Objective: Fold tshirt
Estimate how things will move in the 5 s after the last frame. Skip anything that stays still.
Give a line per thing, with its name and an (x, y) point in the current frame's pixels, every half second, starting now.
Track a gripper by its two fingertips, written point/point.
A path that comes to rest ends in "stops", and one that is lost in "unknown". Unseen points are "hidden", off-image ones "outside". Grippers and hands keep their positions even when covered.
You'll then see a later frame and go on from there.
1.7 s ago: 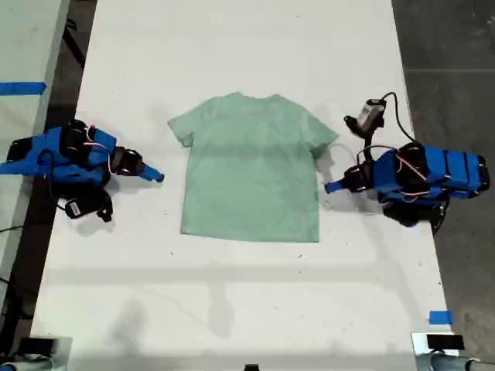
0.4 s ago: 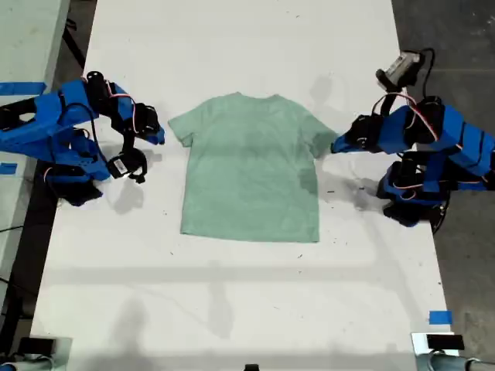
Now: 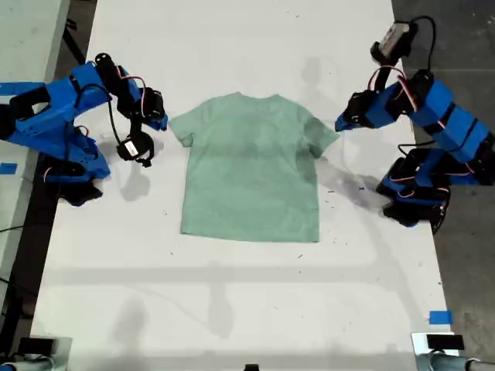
left gripper: (166, 128)/(162, 129) (167, 122)/(164, 123) (169, 117)/(165, 118) (169, 117)/(165, 118) (169, 117)/(165, 118) (169, 117)/(165, 119) (169, 118)/(165, 119) (171, 119)/(167, 121) (172, 121)/(167, 122) (185, 119)/(169, 120) (202, 116)/(171, 117)
right gripper: (336, 128)/(339, 129) (326, 116)/(342, 120) (318, 112)/(344, 117) (319, 132)/(340, 135) (326, 137)/(329, 138) (314, 125)/(317, 127) (294, 121)/(297, 122) (259, 131)/(270, 135) (234, 131)/(265, 139) (262, 128)/(292, 135) (295, 129)/(323, 136)

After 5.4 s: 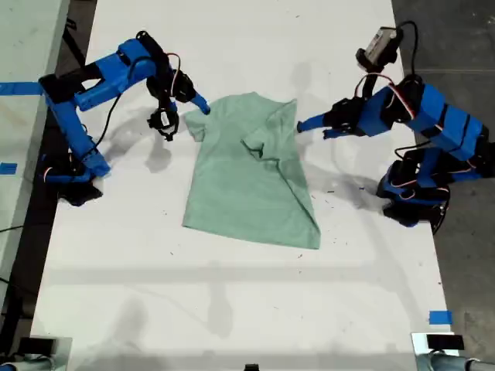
mint green t-shirt: (250, 172) (250, 172) (239, 165) (231, 161) (240, 166) (240, 167) (240, 167) (240, 167) (240, 167) (241, 167) (248, 167)
left gripper: (208, 112)/(176, 114) (207, 123)/(183, 124) (191, 123)/(188, 124) (191, 104)/(188, 105) (240, 115)/(232, 116) (241, 109)/(211, 107) (195, 130)/(177, 128) (185, 150)/(171, 148) (193, 155)/(176, 152) stops
right gripper: (298, 128)/(324, 135) (305, 129)/(330, 137) (306, 131)/(331, 139) (309, 134)/(333, 141) (308, 136)/(332, 143) (308, 138)/(332, 145) (311, 149)/(325, 153) (303, 169)/(318, 168) (287, 191)/(313, 184) (291, 199)/(306, 195) (302, 197)/(305, 197)

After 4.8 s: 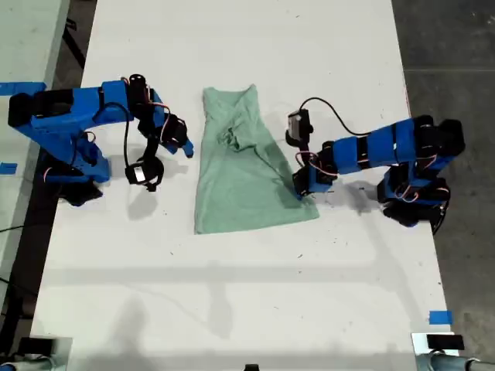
mint green t-shirt: (246, 167) (245, 166) (240, 164) stops
left gripper: (190, 155)/(175, 152) (190, 155)/(175, 152) (189, 155)/(175, 152) (189, 155)/(175, 152) (203, 169)/(184, 165) (211, 184)/(189, 180) (213, 196)/(193, 192) (211, 202)/(199, 200) (212, 198)/(206, 198) (234, 197)/(219, 197) (253, 195)/(229, 194)
right gripper: (299, 198)/(302, 197) (286, 198)/(289, 198) (264, 200)/(267, 200) (235, 194)/(267, 192) (253, 180)/(287, 180) (263, 176)/(295, 177) (268, 175)/(299, 177) (270, 177)/(301, 179) stops

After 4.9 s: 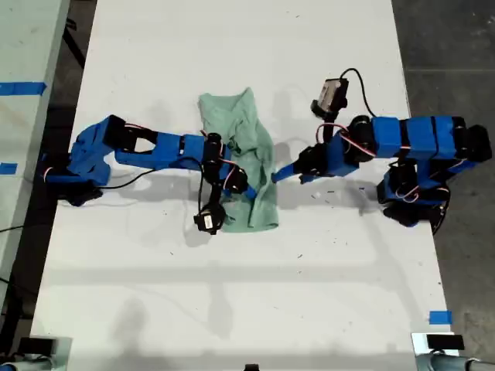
mint green t-shirt: (241, 162) (237, 162) (236, 162) (236, 162) (236, 162) (235, 162) (235, 167) (238, 182) (239, 174) (240, 142) (241, 138)
left gripper: (254, 196)/(230, 196) (244, 185)/(212, 180) (231, 191)/(196, 184) (227, 199)/(190, 193) (235, 207)/(201, 203) (228, 214)/(209, 210) (217, 216)/(214, 216) (215, 223)/(212, 223) (216, 177)/(213, 178) (217, 118)/(214, 120) (222, 118)/(196, 113)
right gripper: (272, 179)/(301, 181) (274, 178)/(302, 180) (274, 186)/(303, 187) (269, 196)/(298, 195) (255, 208)/(283, 204) (250, 218)/(267, 215) (257, 221)/(260, 220) (262, 227)/(265, 228) (264, 179)/(267, 180) (265, 126)/(268, 128) (254, 137)/(283, 134)

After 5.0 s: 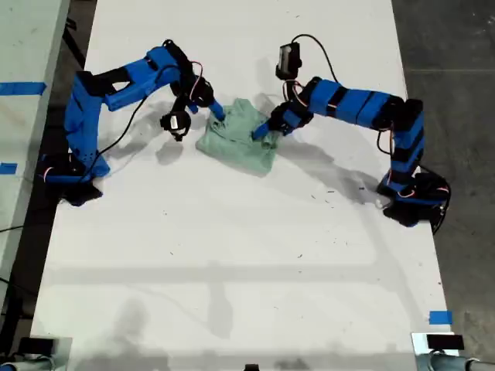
left gripper: (222, 118)/(196, 113) (201, 106)/(182, 102) (160, 151)/(157, 153) (155, 160)/(152, 162) (162, 168)/(152, 171) (166, 172)/(152, 176) stops
right gripper: (254, 137)/(283, 134) (278, 136)/(303, 134) (327, 167)/(330, 169) (330, 195)/(333, 196) stops

